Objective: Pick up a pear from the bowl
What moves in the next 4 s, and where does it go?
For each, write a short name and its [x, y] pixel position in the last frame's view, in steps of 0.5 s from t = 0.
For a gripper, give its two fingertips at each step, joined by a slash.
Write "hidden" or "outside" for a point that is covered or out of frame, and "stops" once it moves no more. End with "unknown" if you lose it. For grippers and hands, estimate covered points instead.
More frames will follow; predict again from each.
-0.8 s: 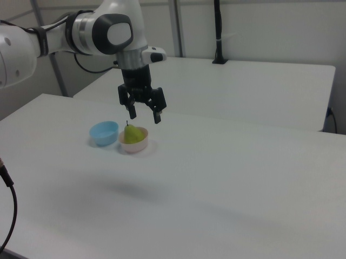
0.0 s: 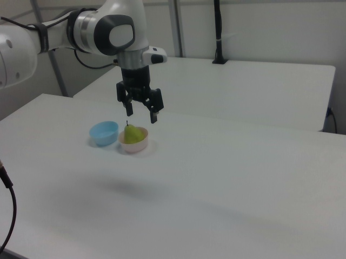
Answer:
green pear: [133, 135] [133, 135] [134, 135] [136, 134] [136, 127] [137, 123] [141, 136] [146, 150] [150, 161]
gripper: [154, 122]/[132, 116] [144, 114]/[125, 106] [136, 131]/[118, 124] [140, 141]/[126, 137] [139, 139]/[129, 136] [135, 118]/[124, 115] [144, 127]/[131, 124] [149, 155]/[136, 151] [154, 165]/[141, 161]

